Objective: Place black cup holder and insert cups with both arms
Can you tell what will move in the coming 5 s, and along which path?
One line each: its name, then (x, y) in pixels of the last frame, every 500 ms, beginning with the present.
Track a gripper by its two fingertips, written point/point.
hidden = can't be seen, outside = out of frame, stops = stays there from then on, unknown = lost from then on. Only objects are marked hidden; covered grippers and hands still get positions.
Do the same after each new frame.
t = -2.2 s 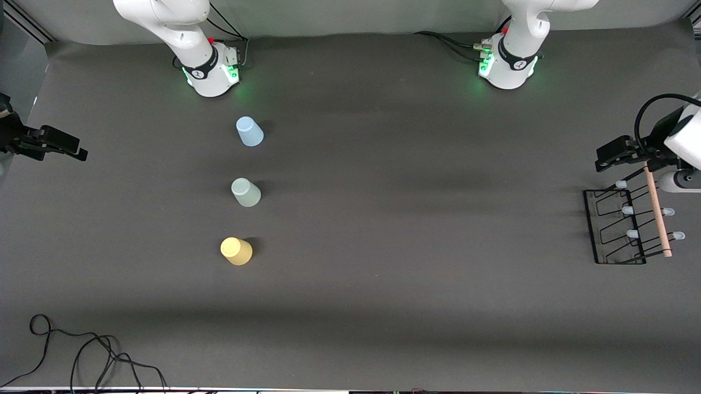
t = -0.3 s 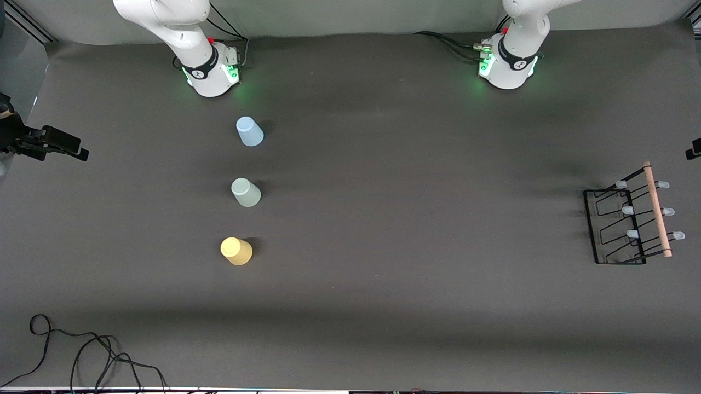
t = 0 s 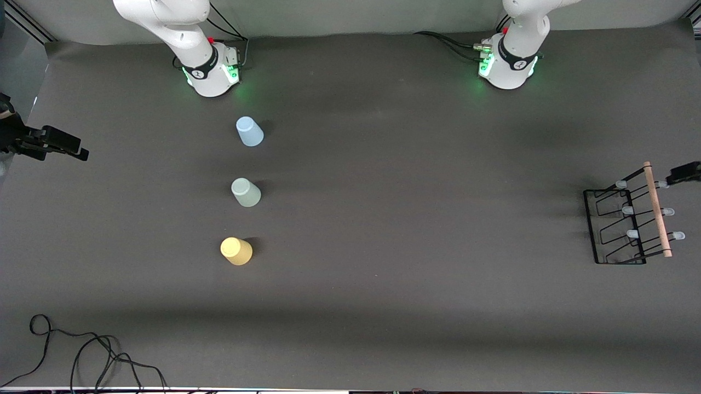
black wire cup holder with wooden handle: (632, 218) (632, 218) (632, 218) (632, 218) (639, 220) (646, 224) (592, 224) (430, 209) (363, 196) (357, 202) (346, 201)
robot's left gripper: (671, 181)/outside (647, 191)/(683, 193) (640, 200)/(677, 202) (640, 202)/(668, 204) (652, 204)/(658, 204) outside (602, 211)/(610, 211) (424, 182)/(431, 182) (348, 160)/(355, 160) (345, 180)/(351, 180) (338, 182)/(343, 181)
robot's right gripper: (47, 156)/(86, 157) (47, 156)/(86, 157) (47, 156)/(86, 157) (47, 156)/(86, 157) (47, 156)/(86, 157) (47, 156)/(86, 157) (47, 156)/(86, 157) (63, 155)/(102, 158) (118, 161)/(155, 168) (143, 169)/(178, 177) (187, 185)/(219, 193)

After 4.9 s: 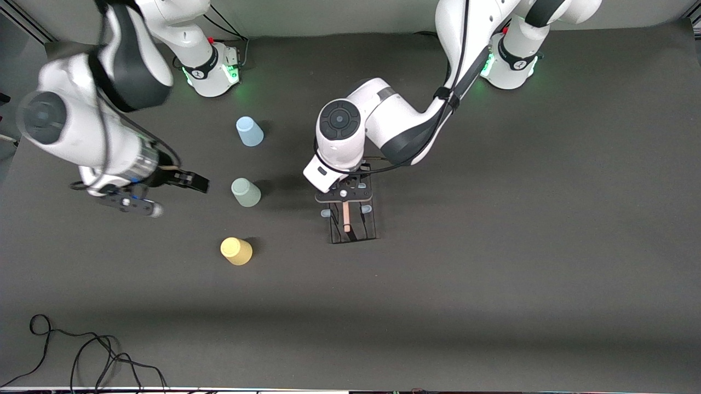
pale green cup: (246, 193) (246, 193) (246, 193) (246, 193) (247, 193) (249, 194) (242, 190) (267, 184) (296, 178) (315, 176) (318, 177)
robot's left gripper: (340, 181)/(346, 181) (330, 184)/(337, 184) (316, 187)/(349, 185) (410, 190)/(451, 186) (517, 184)/(561, 182) (567, 171)/(611, 167) (580, 174)/(625, 171) (586, 172)/(632, 173) stops
robot's right gripper: (172, 181)/(205, 189) (209, 191)/(238, 198) (218, 191)/(245, 199) (223, 194)/(249, 201) (233, 188)/(259, 194) (237, 188)/(256, 192) (232, 184)/(251, 189) (257, 167)/(278, 174) (299, 163)/(319, 171) (295, 163)/(322, 174) (284, 172)/(311, 182)

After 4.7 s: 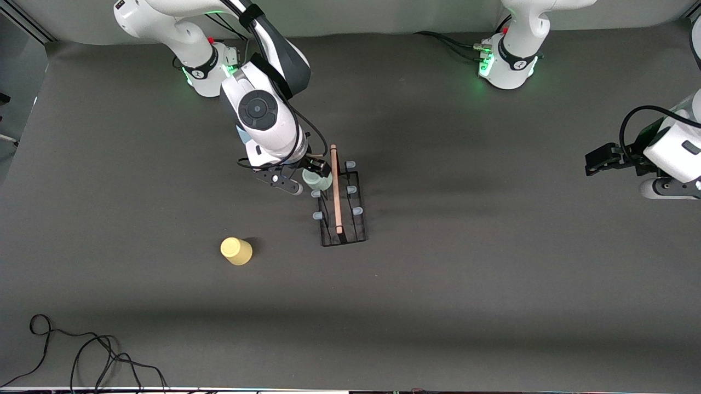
yellow cup: (237, 251) (237, 251) (237, 250) (238, 250) (239, 250) (238, 250) (227, 232) (274, 218) (309, 217) (319, 220) (320, 221)
robot's right gripper: (295, 163)/(322, 174) (264, 187)/(292, 195) (222, 235)/(250, 244) (219, 256)/(245, 265) (224, 247)/(250, 255) (227, 246)/(247, 251) (218, 229)/(240, 233) (270, 208)/(293, 216) (304, 213)/(326, 222) (303, 212)/(331, 224) (293, 211)/(323, 223)

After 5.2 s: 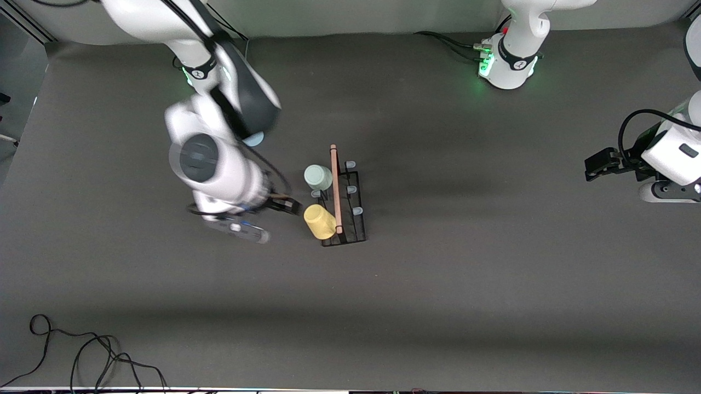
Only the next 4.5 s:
robot's right gripper: (261, 201)/(294, 211) (144, 172)/(182, 176) (70, 156)/(113, 159) (76, 163)/(119, 163) (88, 169)/(131, 168) (84, 169)/(127, 168) (78, 168)/(121, 167) (63, 173)/(106, 171) (35, 168)/(78, 169) (36, 167)/(77, 169)

